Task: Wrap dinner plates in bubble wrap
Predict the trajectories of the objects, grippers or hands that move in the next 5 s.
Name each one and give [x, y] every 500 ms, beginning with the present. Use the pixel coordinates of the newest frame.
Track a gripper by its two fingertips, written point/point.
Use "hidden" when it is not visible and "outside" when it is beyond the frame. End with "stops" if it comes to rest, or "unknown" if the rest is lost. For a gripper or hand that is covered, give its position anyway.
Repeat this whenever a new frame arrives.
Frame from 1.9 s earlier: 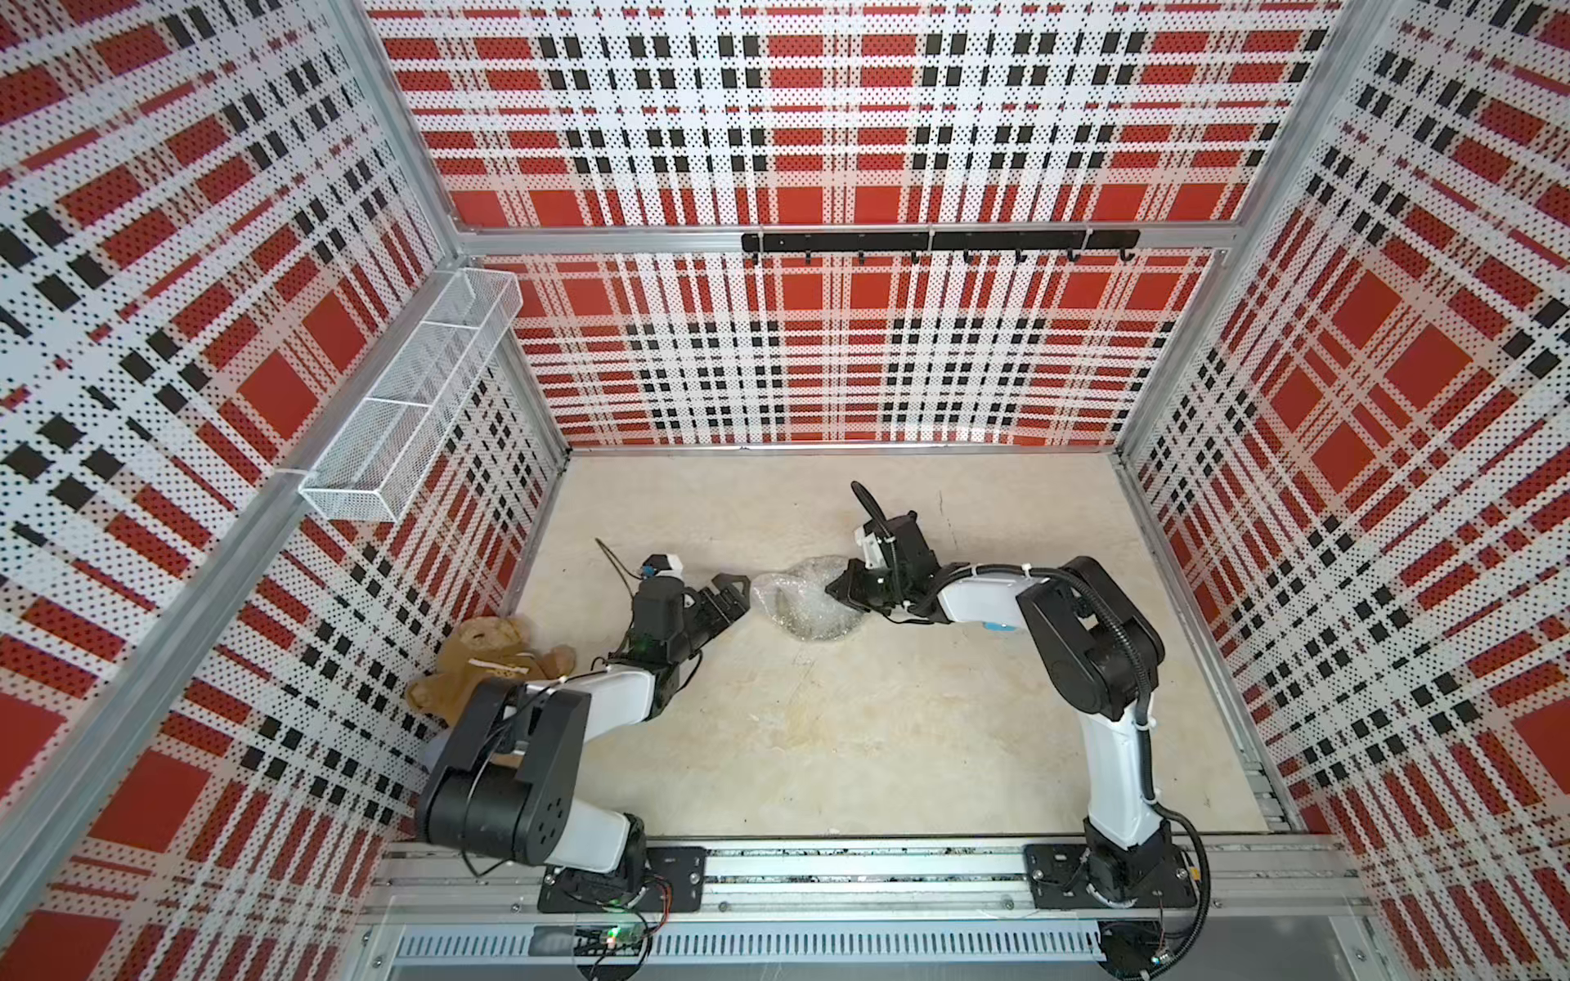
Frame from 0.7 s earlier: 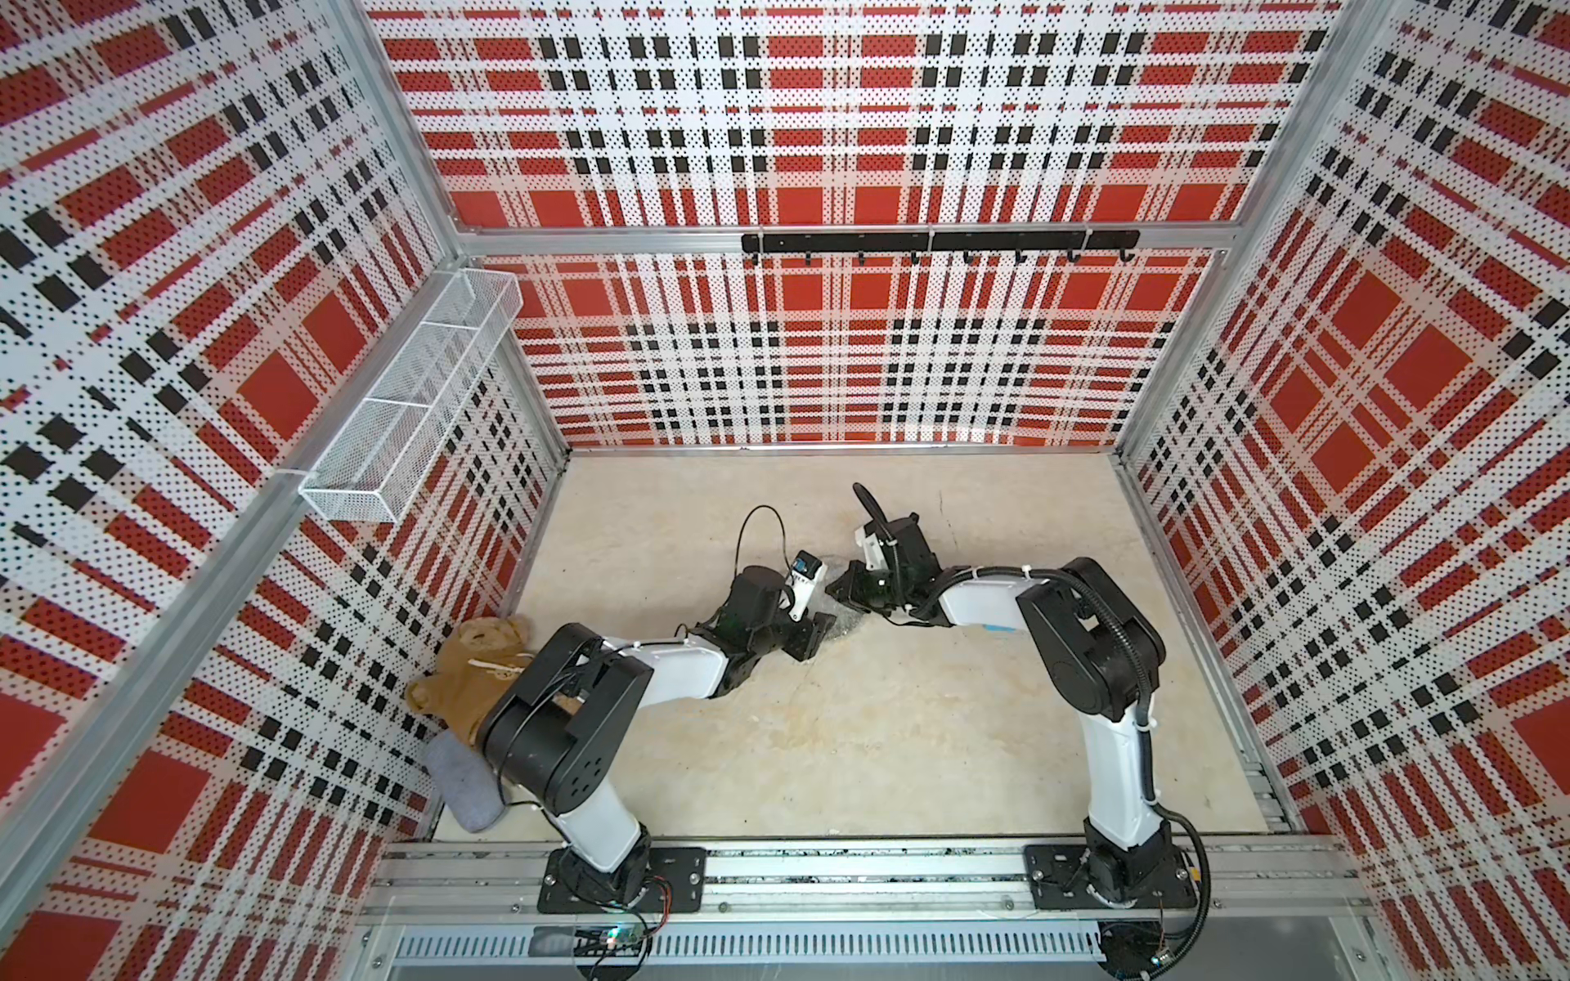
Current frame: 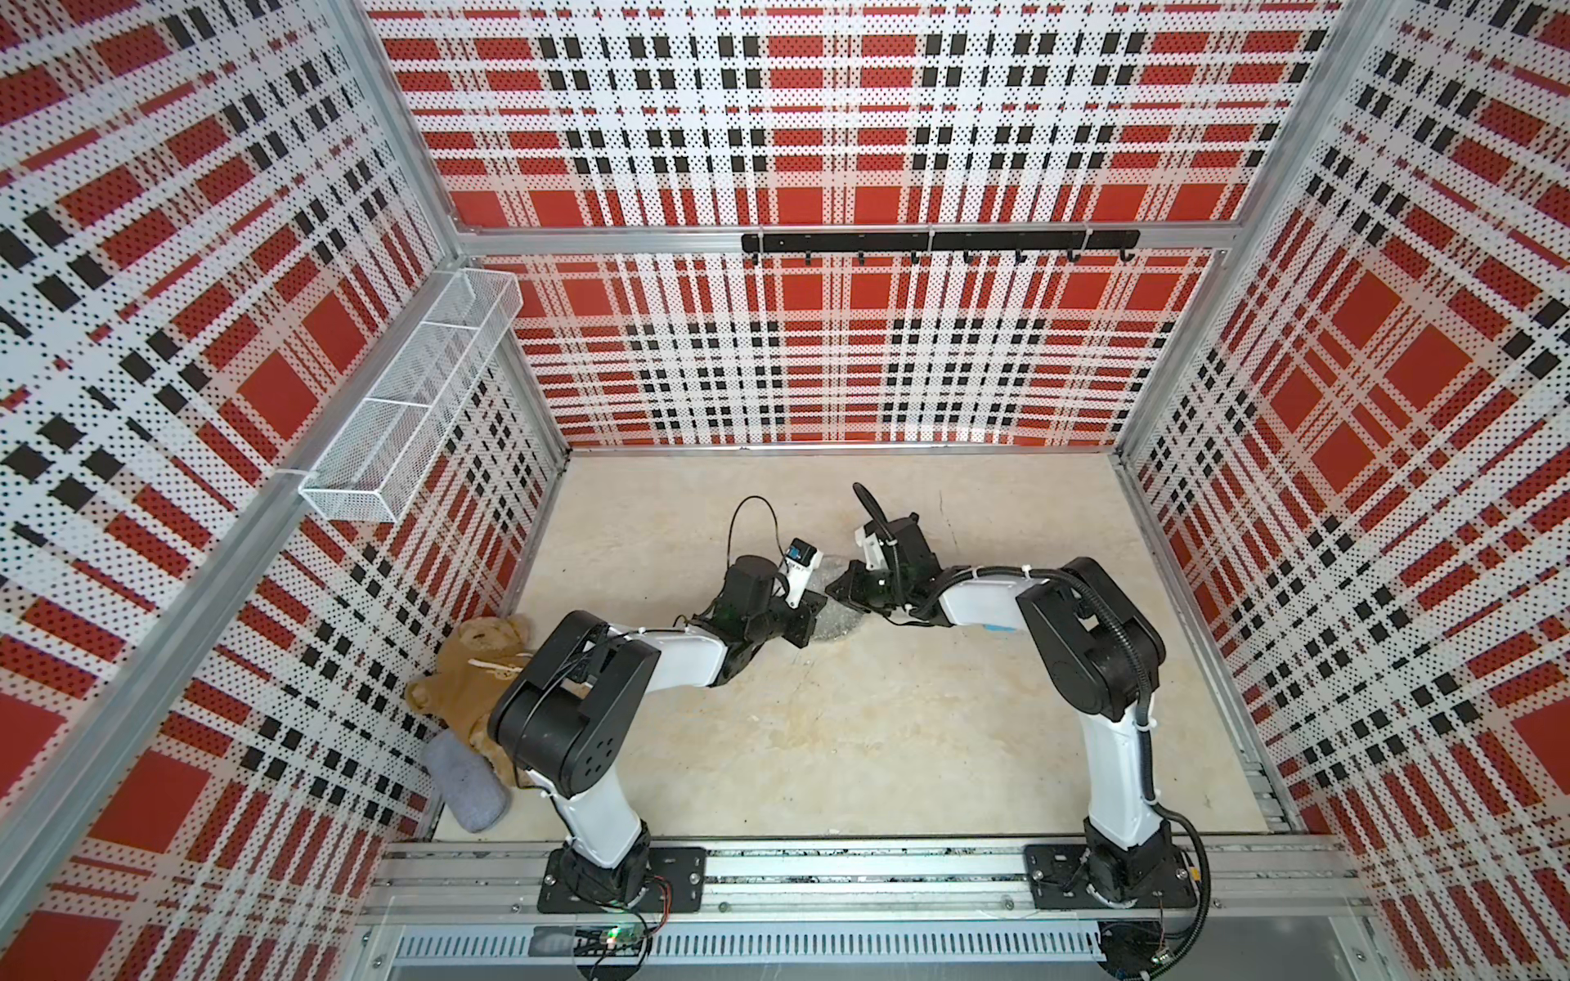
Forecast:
clear bubble wrap: [822, 601] [822, 601] [823, 601] [835, 601] [836, 601] [836, 601] [836, 602] [836, 605] [840, 606] [847, 604] [854, 603]
robot's left gripper: [821, 598]/[826, 601] [803, 587]/[805, 587] [799, 568]/[800, 568] [846, 597]/[847, 597] [842, 613]/[843, 613] [853, 618]/[854, 618] [842, 598]/[865, 605] [827, 529]/[850, 526] [834, 584]/[850, 581] [835, 601]/[837, 600] [849, 597]/[850, 597]
robot's right gripper: [826, 593]/[827, 594] [821, 591]/[829, 595] [824, 589]/[835, 596] [837, 579]/[848, 596] [836, 570]/[848, 593] [835, 575]/[846, 594] [843, 592]/[843, 593] [843, 597]/[844, 598] [849, 597]/[850, 598] [851, 598]/[852, 598] [867, 562]/[878, 567]

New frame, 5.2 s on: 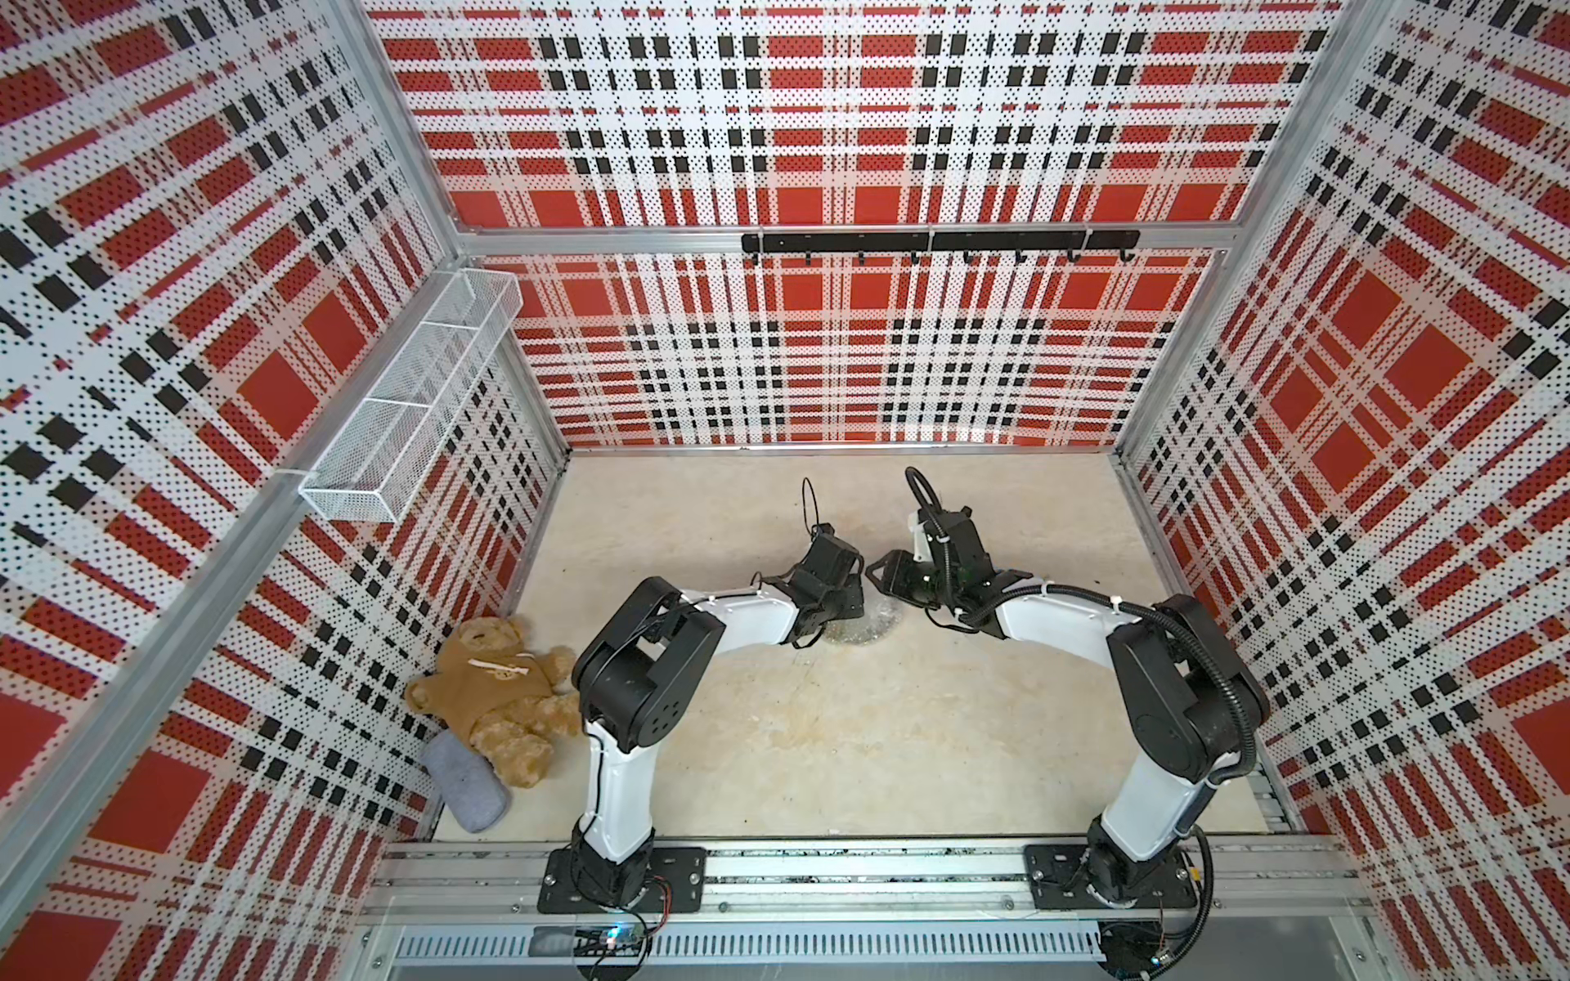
robot's right gripper: [868, 570]/[884, 577] [884, 608]/[885, 609] [882, 606]/[883, 606] [904, 577]/[925, 586] [1020, 619]/[1050, 641] [983, 633]/[1013, 646] [980, 623]/[1007, 634] [979, 631]/[999, 639] [987, 636]/[992, 638] [996, 630]/[997, 630] [999, 601]/[1001, 601]

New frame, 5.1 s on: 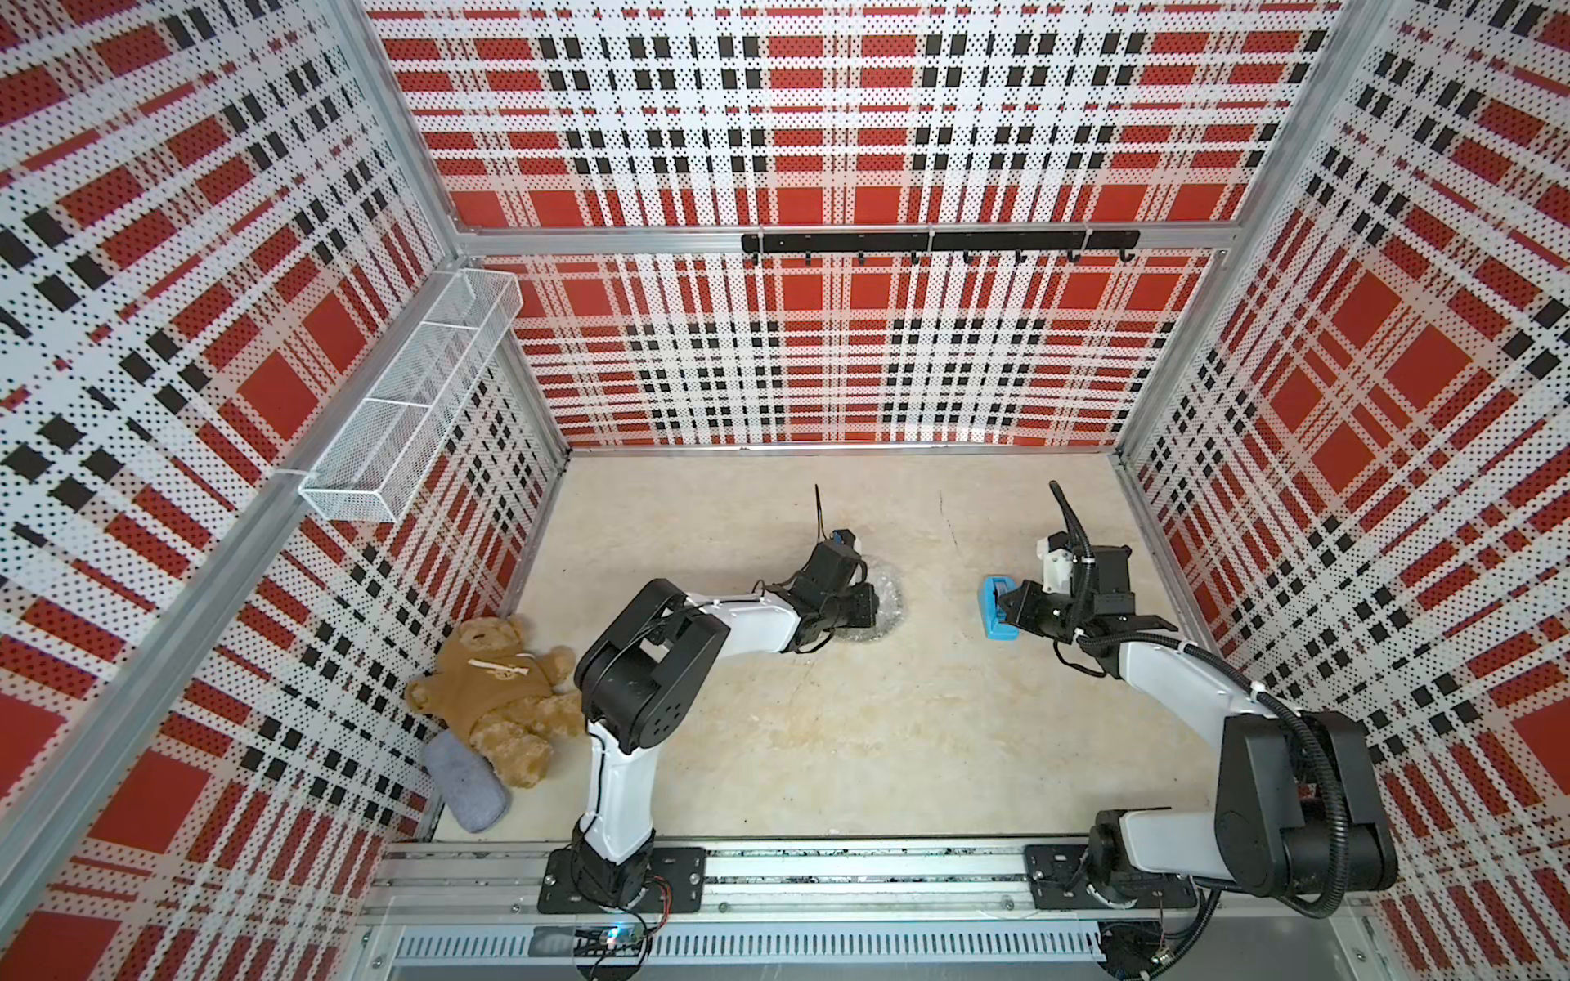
robot's right gripper: [1000, 600]/[1001, 601] [1009, 610]/[1010, 611] [1011, 591]/[1013, 591] [1010, 564]/[1011, 565] [1008, 554]/[1009, 554] [1006, 645]/[1007, 646] [999, 666]/[1001, 667] [985, 664]/[986, 665] [963, 663]/[964, 664] [1013, 659]/[1015, 659] [997, 628]/[999, 628]

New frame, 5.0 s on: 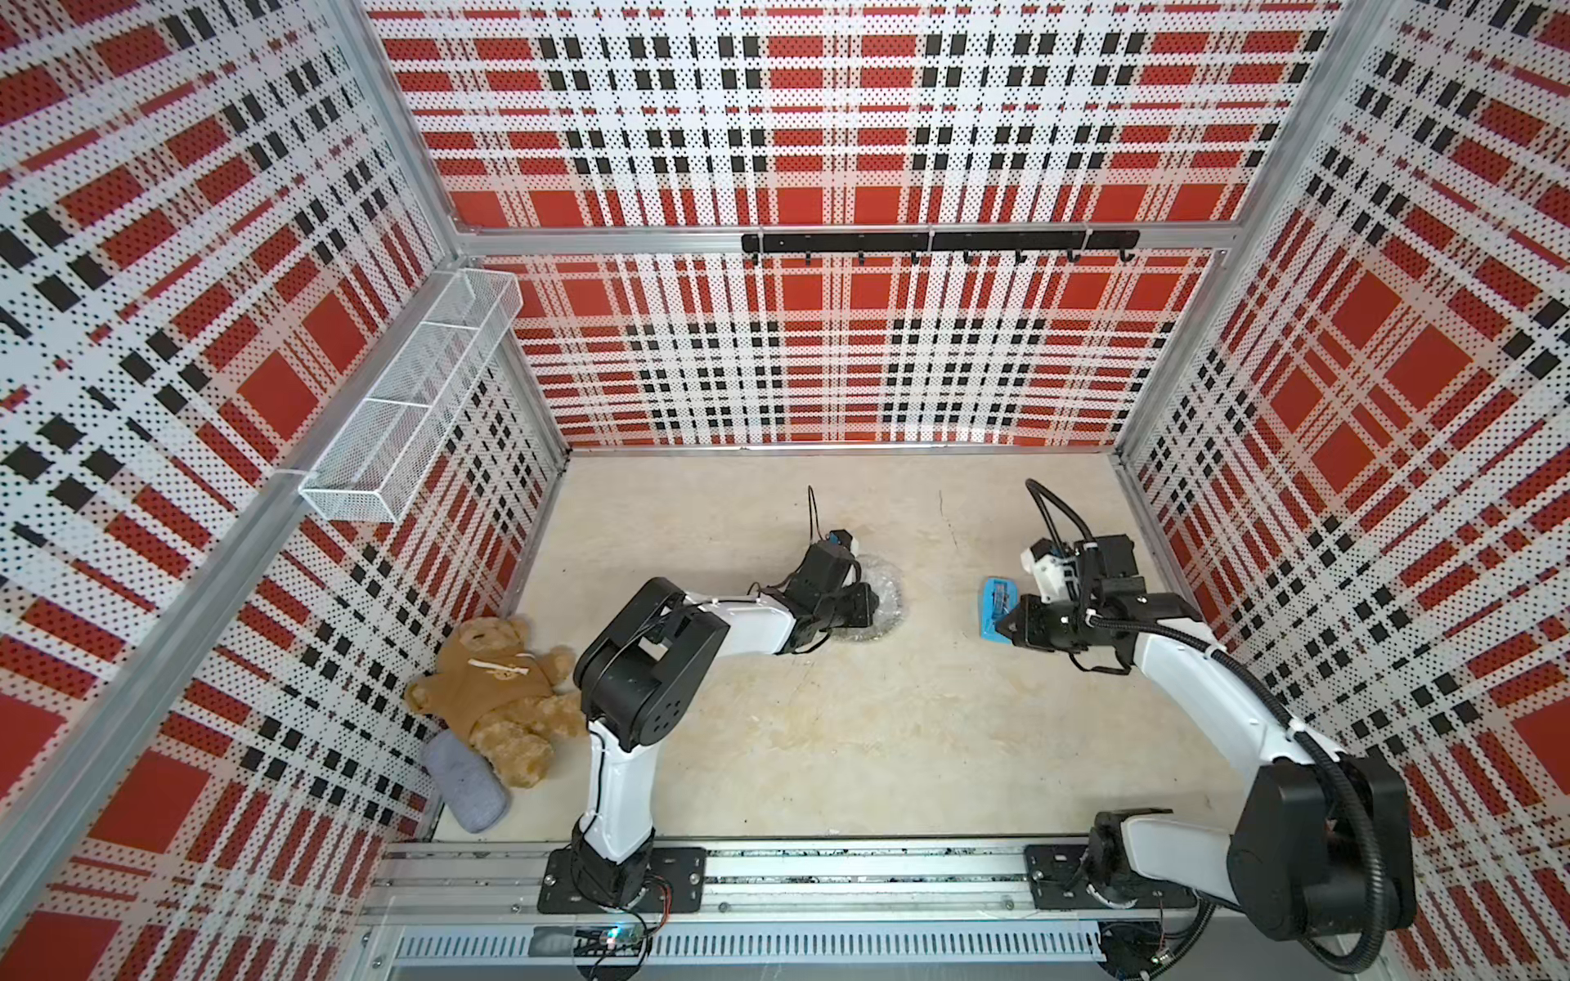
robot's right gripper: [997, 628]/[999, 628] [907, 610]/[908, 609] [875, 619]/[876, 619] [881, 628]/[882, 628] [872, 629]/[886, 627] [871, 630]/[899, 629] [880, 626]/[901, 625] [888, 624]/[909, 627] [890, 587]/[906, 587] [879, 607]/[892, 606] [885, 609]/[887, 609]

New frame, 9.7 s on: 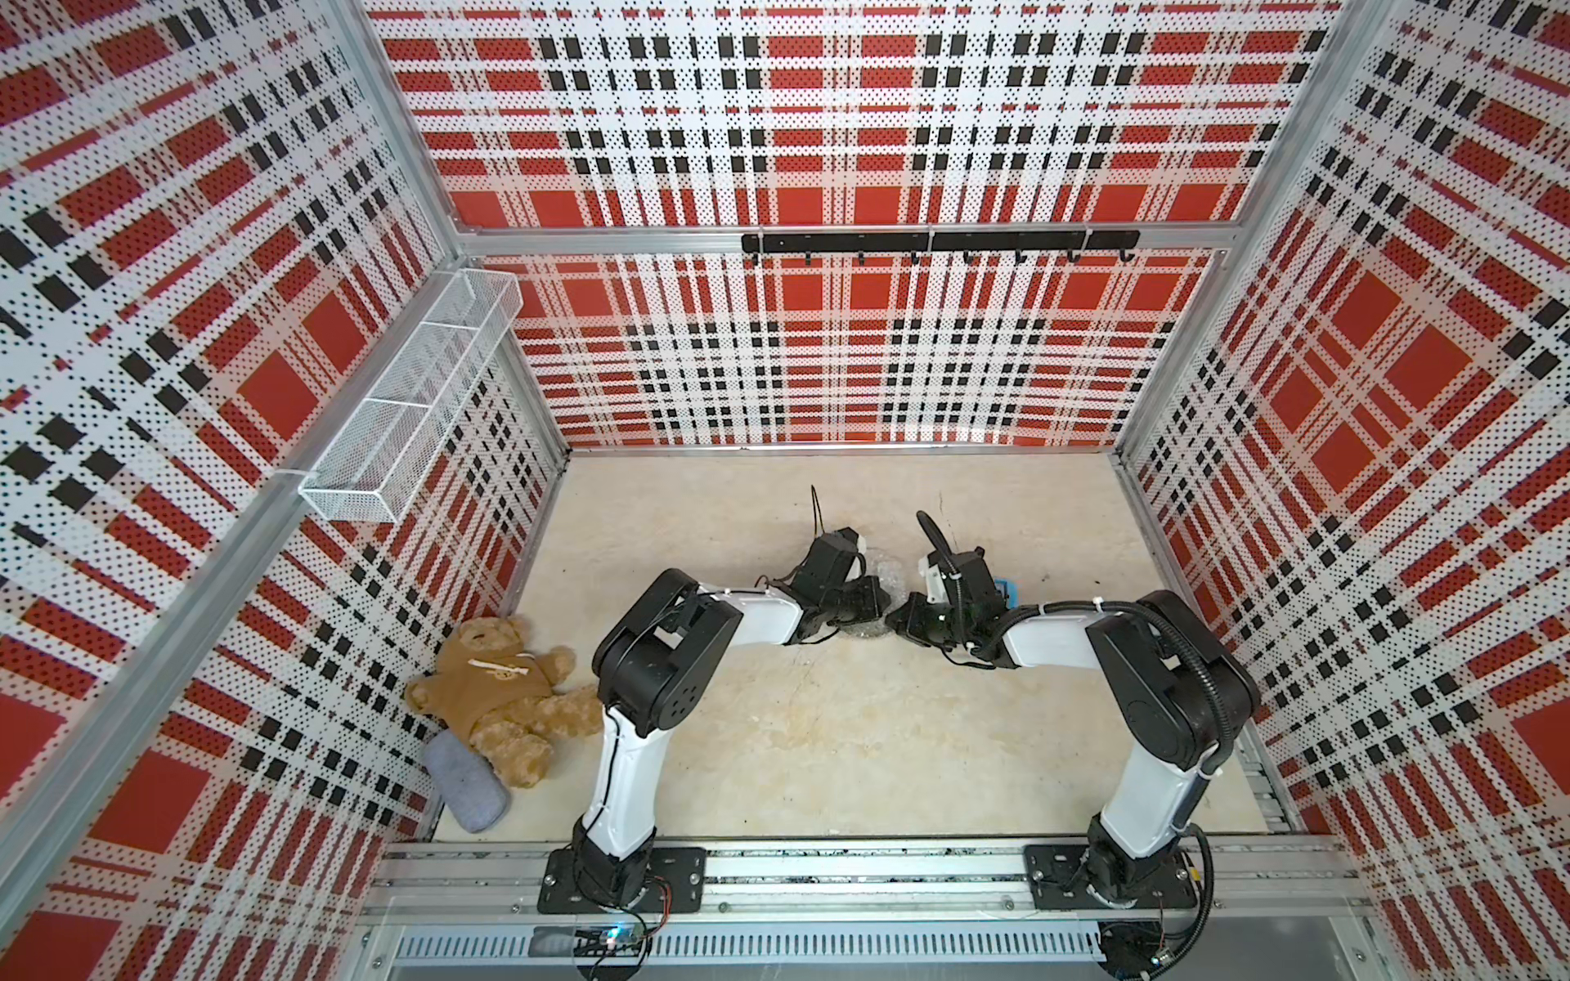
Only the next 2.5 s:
robot's left gripper: [883, 601]/[889, 600] [883, 601]/[888, 600] [878, 593]/[889, 590] [759, 499]/[781, 491] [552, 631]/[606, 593] [601, 594]/[661, 579]
robot's right gripper: [890, 620]/[891, 620] [894, 604]/[895, 605] [893, 617]/[894, 618] [901, 560]/[916, 565] [1080, 570]/[1140, 599] [1032, 581]/[1094, 588]

